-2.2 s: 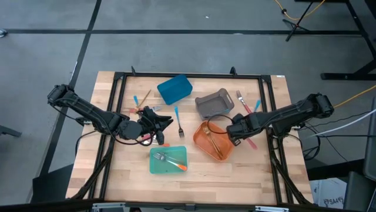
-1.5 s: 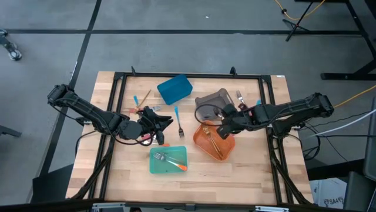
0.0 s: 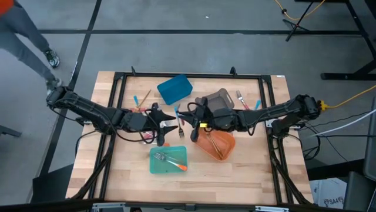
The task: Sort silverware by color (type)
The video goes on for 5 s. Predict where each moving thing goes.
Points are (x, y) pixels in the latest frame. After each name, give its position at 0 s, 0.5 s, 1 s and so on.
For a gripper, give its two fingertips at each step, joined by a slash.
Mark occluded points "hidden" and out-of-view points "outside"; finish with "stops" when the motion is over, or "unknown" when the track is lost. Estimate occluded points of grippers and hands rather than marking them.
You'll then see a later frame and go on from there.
pink-handled fork: (181, 115) (179, 112) (177, 109) (178, 104) (179, 102) (179, 100) (179, 99) (178, 97) (178, 90) (177, 82) (177, 78)
robot's left gripper: (177, 118)/(178, 126) (178, 111)/(181, 118) (178, 108)/(181, 115) (177, 105)/(180, 110) (177, 104)/(179, 109) (177, 104)/(179, 108) (178, 106)/(178, 107) (178, 106)/(178, 106) (178, 105)/(178, 106) (176, 92)/(177, 93) (176, 86)/(176, 87)
robot's right gripper: (179, 115)/(180, 114) (179, 108)/(179, 107) (176, 104)/(177, 103) (177, 102)/(178, 102) (177, 102)/(178, 102) (177, 102)/(178, 102) (178, 102)/(178, 101) (177, 102)/(178, 101) (178, 104)/(181, 100) (199, 109)/(202, 104) (203, 110)/(206, 106)

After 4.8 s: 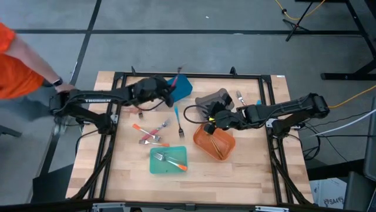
pink-handled fork: (177, 77) (177, 79) (178, 81) (178, 83) (172, 82) (171, 86) (170, 91) (166, 96) (165, 99) (170, 93) (166, 87)
robot's left gripper: (175, 86)/(176, 87) (175, 90)/(176, 90) (173, 93)/(174, 93) (174, 94)/(175, 95) (168, 92)/(169, 92) (167, 100)/(167, 100) (165, 104)/(165, 104) (163, 102)/(165, 102) (165, 101)/(166, 102) (165, 93)/(167, 94) (162, 89)/(164, 90)

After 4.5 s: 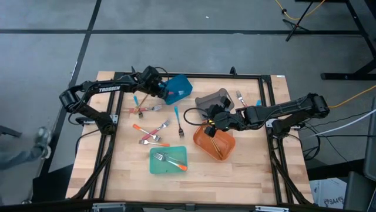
robot's left gripper: (165, 93)/(167, 94) (162, 89)/(164, 90) (162, 89)/(164, 91) (161, 88)/(163, 90) (160, 87)/(164, 91) (162, 86)/(166, 89) (171, 89)/(174, 93) (165, 110)/(168, 116) (155, 121)/(157, 127) (145, 124)/(145, 130) (141, 125)/(141, 131)

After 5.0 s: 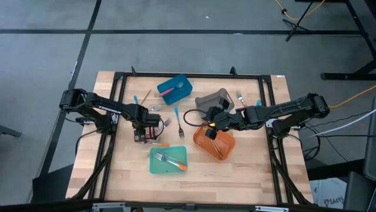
orange-handled fork: (146, 132) (146, 132) (146, 132) (146, 133) (146, 134) (148, 131) (162, 123) (185, 115) (194, 111) (197, 111) (198, 111)
robot's left gripper: (141, 125)/(141, 131) (145, 126)/(145, 132) (145, 128)/(145, 134) (145, 128)/(145, 134) (144, 131)/(144, 133) (146, 130)/(146, 131) (158, 123)/(158, 124) (190, 117)/(190, 118) (196, 114)/(196, 114) (199, 115)/(199, 115) (199, 115)/(199, 116)
robot's right gripper: (203, 118)/(205, 113) (203, 118)/(205, 113) (203, 118)/(205, 113) (203, 118)/(205, 113) (203, 118)/(205, 113) (203, 118)/(205, 113) (202, 118)/(205, 113) (200, 117)/(202, 113) (196, 113)/(199, 109) (195, 109)/(198, 106) (195, 109)/(198, 106)

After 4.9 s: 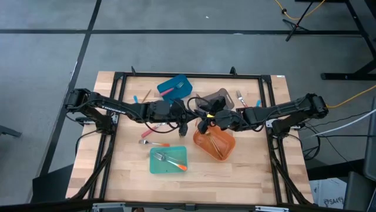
orange-handled fork: (198, 111) (198, 111) (199, 111) (200, 112) (201, 114) (200, 119) (195, 126) (188, 137) (180, 154) (179, 160) (180, 161)
robot's left gripper: (199, 115)/(199, 116) (199, 115)/(199, 115) (199, 114)/(200, 116) (199, 115)/(199, 119) (197, 116)/(198, 120) (184, 120)/(185, 124) (162, 114)/(163, 119) (155, 111)/(156, 116) (153, 111)/(154, 115) (153, 111)/(154, 115) (153, 115)/(154, 119)
robot's right gripper: (195, 109)/(198, 106) (196, 108)/(197, 108) (195, 109)/(195, 109) (194, 111)/(194, 111) (197, 110)/(197, 110) (198, 121)/(198, 121) (196, 131)/(196, 131) (185, 138)/(185, 138) (176, 157)/(176, 157) (175, 161)/(175, 161) (176, 162)/(176, 162)

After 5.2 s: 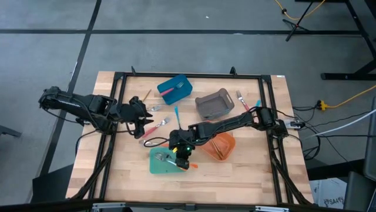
orange-handled fork: (180, 162) (179, 161) (176, 161) (172, 163) stops
robot's left gripper: (153, 117)/(154, 121) (153, 119)/(153, 123) (153, 119)/(153, 123) (153, 119)/(153, 123) (152, 119)/(153, 123) (153, 118)/(154, 122) (162, 117)/(163, 121) (161, 119)/(162, 123) (159, 124)/(160, 128) stops
robot's right gripper: (176, 162)/(176, 162) (174, 160)/(174, 160) (174, 160)/(174, 159) (173, 160)/(174, 157) (176, 157)/(176, 155) (197, 143)/(197, 140) (216, 140)/(216, 137) (226, 136)/(226, 133) stops

